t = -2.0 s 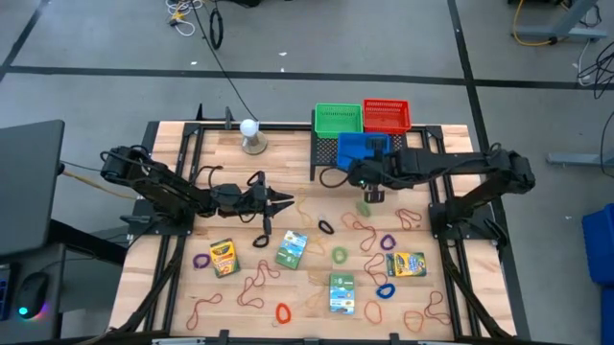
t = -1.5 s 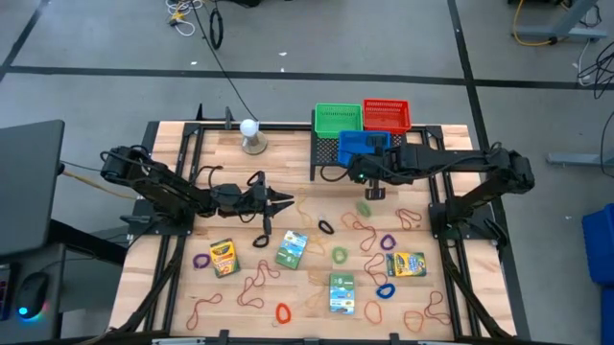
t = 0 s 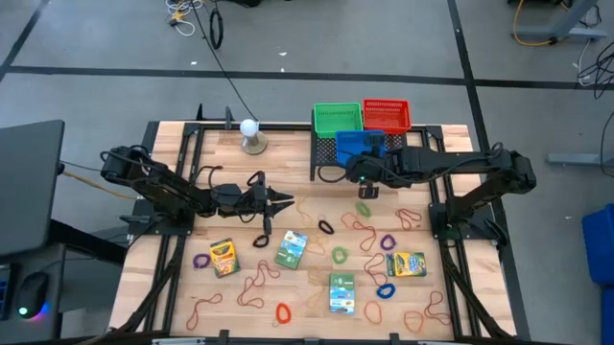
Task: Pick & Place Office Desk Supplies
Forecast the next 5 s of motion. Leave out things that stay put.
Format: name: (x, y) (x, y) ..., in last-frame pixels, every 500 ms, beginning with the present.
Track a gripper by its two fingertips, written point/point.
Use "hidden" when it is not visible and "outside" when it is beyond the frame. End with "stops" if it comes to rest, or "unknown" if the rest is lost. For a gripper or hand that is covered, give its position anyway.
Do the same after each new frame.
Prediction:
robot's right gripper: (357, 162)/(357, 160) (349, 173)/(349, 172) (345, 178)/(345, 178) (352, 170)/(352, 170) (352, 160)/(352, 160) (347, 167)/(347, 166) (349, 174)/(349, 174) (353, 211)/(353, 210) (359, 214)/(360, 212) (366, 212)/(375, 204) (363, 213)/(370, 206)

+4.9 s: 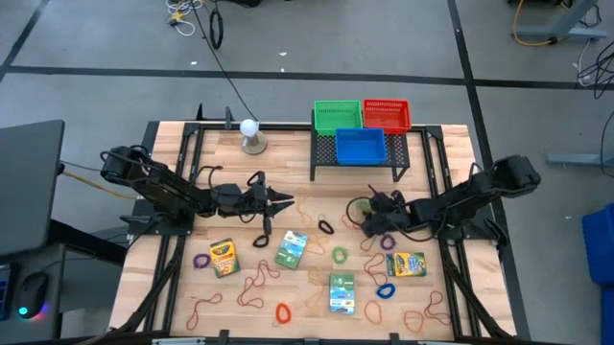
green hair tie: (364, 209) (362, 210) (351, 218) (362, 168) (372, 119) (377, 102) (379, 108) (381, 113) (385, 116) stops
robot's right gripper: (363, 213)/(371, 205) (363, 216)/(365, 214) (354, 218)/(355, 215) (363, 145)/(364, 143) (381, 105)/(382, 103) (383, 107)/(385, 106) (383, 109)/(385, 108) (385, 114)/(387, 112) (384, 117)/(387, 115) (390, 110)/(399, 102) (389, 124)/(391, 122)

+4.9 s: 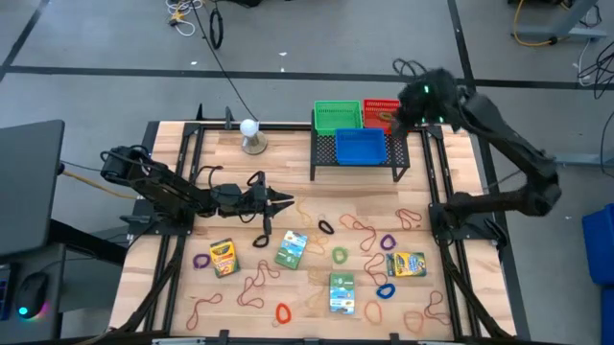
robot's left gripper: (294, 198)/(294, 202) (294, 197)/(294, 202) (294, 197)/(294, 202) (294, 197)/(294, 202) (296, 192)/(297, 196) (311, 180)/(312, 183) (315, 211)/(315, 212) (300, 213)/(299, 222) (301, 208)/(299, 215) (299, 209)/(299, 210) (293, 200)/(293, 201)
robot's right gripper: (392, 116)/(396, 112) (379, 161)/(379, 161) (366, 198)/(366, 197) (360, 218)/(360, 217) (358, 222)/(358, 221) stops

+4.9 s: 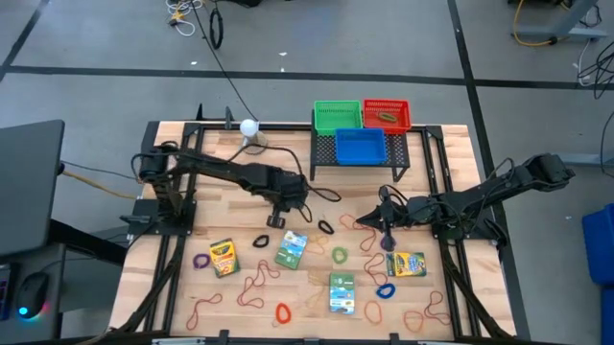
yellow rubber band: (302, 209) (302, 212) (302, 213) (302, 213) (302, 213) (301, 208) (300, 203) hidden hidden (341, 108) (338, 112)
robot's left gripper: (291, 204)/(291, 204) (297, 185)/(297, 185) (292, 196)/(292, 201) (293, 204)/(292, 213) (293, 210)/(293, 211) (294, 204)/(294, 204) (294, 180)/(294, 180) (303, 136)/(303, 136) (316, 97)/(316, 97) (339, 102)/(339, 102) (334, 112)/(334, 112)

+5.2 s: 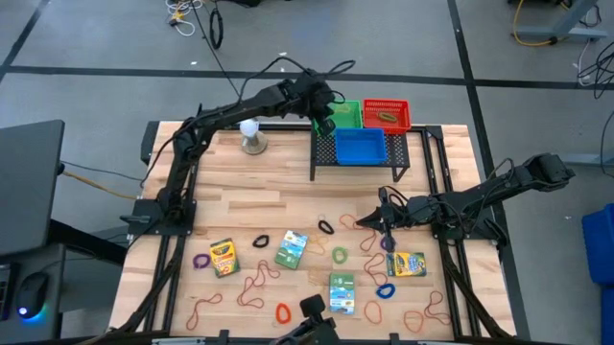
red rubber band: (366, 235) (366, 235) (366, 235) (366, 235) (366, 235) (366, 235) (366, 235) (366, 235) (365, 234) (361, 231) (349, 227)
robot's left gripper: (332, 113)/(333, 114) (331, 113)/(333, 117) (329, 108)/(331, 114) (313, 123)/(313, 124) (287, 138)/(288, 139) (282, 156)/(282, 157) (278, 169)/(278, 170) (286, 185)/(286, 186) (304, 189)/(304, 190) (323, 206)/(325, 215) (340, 207)/(342, 223)
robot's right gripper: (357, 224)/(357, 223) (357, 224)/(356, 223) (357, 224)/(356, 223) (357, 224)/(356, 223) (357, 224)/(357, 223) (364, 216)/(364, 215) (369, 229)/(372, 225) (370, 232)/(373, 227) (366, 232)/(366, 231) (360, 226)/(360, 226) (348, 217)/(348, 217)

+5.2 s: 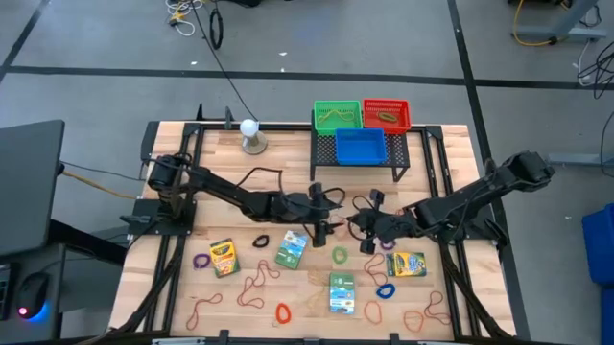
red rubber band: (343, 225) (341, 224) (337, 220) (316, 176) (312, 125) (326, 95) (339, 103) (344, 114) stops
robot's left gripper: (342, 207)/(343, 223) (336, 215)/(337, 224) (327, 213)/(327, 214) (318, 165)/(318, 166) (311, 116)/(311, 116) (322, 86)/(322, 86) (335, 95)/(335, 96) (336, 102)/(339, 105) (330, 103)/(334, 111) (324, 122)/(324, 123) (303, 143)/(303, 144)

